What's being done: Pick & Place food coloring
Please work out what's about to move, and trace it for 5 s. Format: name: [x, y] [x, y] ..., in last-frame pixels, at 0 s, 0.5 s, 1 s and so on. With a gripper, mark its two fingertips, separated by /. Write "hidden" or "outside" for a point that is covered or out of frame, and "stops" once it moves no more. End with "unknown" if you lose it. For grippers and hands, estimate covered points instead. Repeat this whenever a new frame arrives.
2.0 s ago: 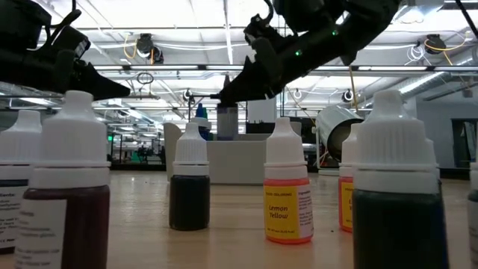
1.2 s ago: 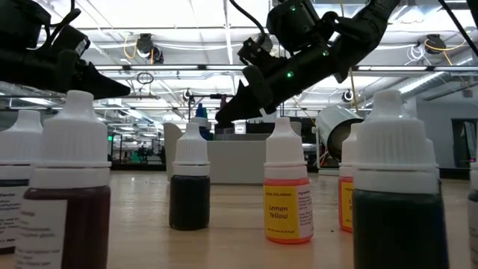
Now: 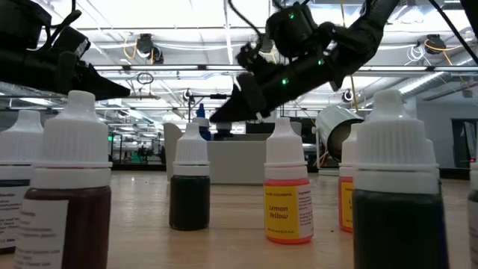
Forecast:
robot's right gripper: [209, 120]/[217, 121] [237, 34]/[239, 39] outside [435, 5]/[405, 23] outside/[440, 18] outside outside outside outside outside outside

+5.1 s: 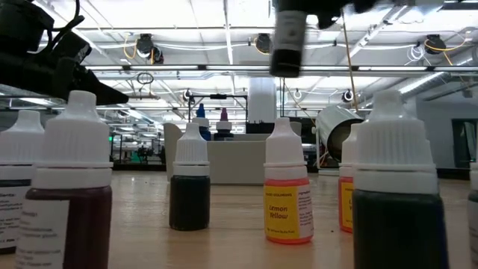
black-capped food coloring bottle: [289, 32] [240, 82] [221, 116] [218, 123] [219, 140] stops
robot's right gripper: outside [228, 60]/[231, 65] [207, 101]/[212, 104] [207, 108]/[212, 110] [208, 125]/[213, 126] [207, 126]/[213, 127] [202, 117]/[212, 119] [213, 33]/[220, 42] outside/[310, 5] [357, 54]/[357, 54] [370, 52]/[370, 52]

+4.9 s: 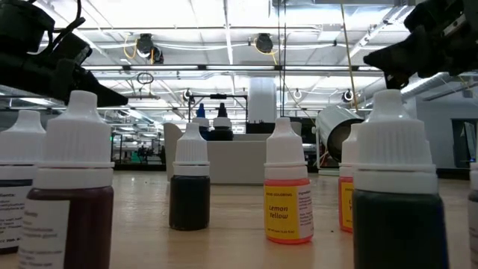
robot's left gripper: [130, 102]/[129, 102] [129, 104]/[128, 103] [140, 77]/[138, 75] [93, 53]/[84, 46] outside outside outside outside outside outside outside
robot's right gripper: [370, 54]/[370, 54] [367, 61]/[367, 61] [371, 66]/[371, 66] [370, 55]/[370, 55] stops

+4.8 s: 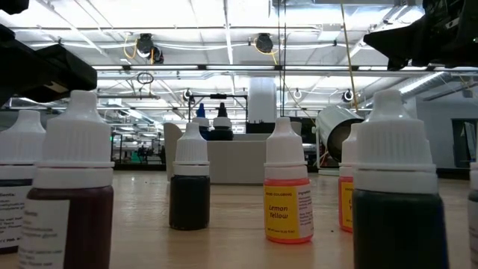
orange bottle with white cap: hidden hidden hidden [232, 33] [257, 92] hidden hidden hidden hidden hidden hidden
robot's left gripper: outside outside outside [257, 32]/[255, 30] [264, 115]/[263, 116] [280, 150]/[278, 152] [277, 161]/[275, 164] [279, 95]/[274, 100] outside [224, 80]/[198, 46] [227, 111]/[210, 71]
robot's right gripper: [370, 53]/[370, 53] [370, 53]/[370, 53] [370, 53]/[370, 53] [370, 54]/[370, 54] [370, 60]/[370, 60] stops

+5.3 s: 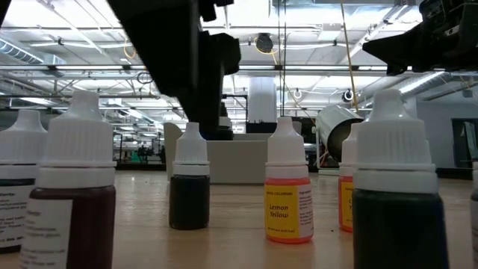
dark green bottle with white cap: [190, 178] [190, 178] [190, 178] [190, 178] [190, 178] [190, 178] [190, 178] [205, 113] [225, 18] hidden hidden
robot's left gripper: [211, 128]/[177, 78] [218, 139]/[178, 94] [221, 140]/[204, 104] [208, 177]/[189, 166] [211, 177]/[192, 169] [212, 177]/[189, 171] [205, 176]/[193, 172] [190, 124]/[183, 119] [245, 27]/[247, 20] [254, 105]/[255, 103] [261, 144]/[262, 144]

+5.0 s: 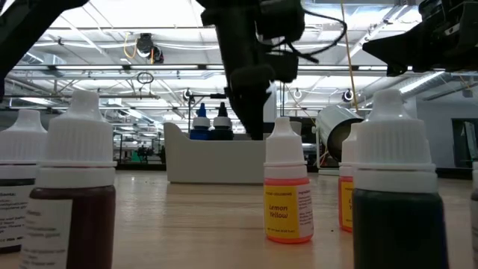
dark bottle with white cap and label: [19, 182] [19, 182] [19, 182] [19, 182] [19, 182] [19, 182] [19, 182] [19, 182] [19, 182] [19, 182] [34, 182]
robot's left gripper: [261, 144]/[262, 144] [259, 166]/[260, 167] [259, 164]/[261, 166] [263, 76]/[265, 68] outside [81, 9]/[80, 8] [103, 74]/outside [85, 142]/outside [80, 150]/outside [60, 201]/outside [41, 201]/[2, 199]

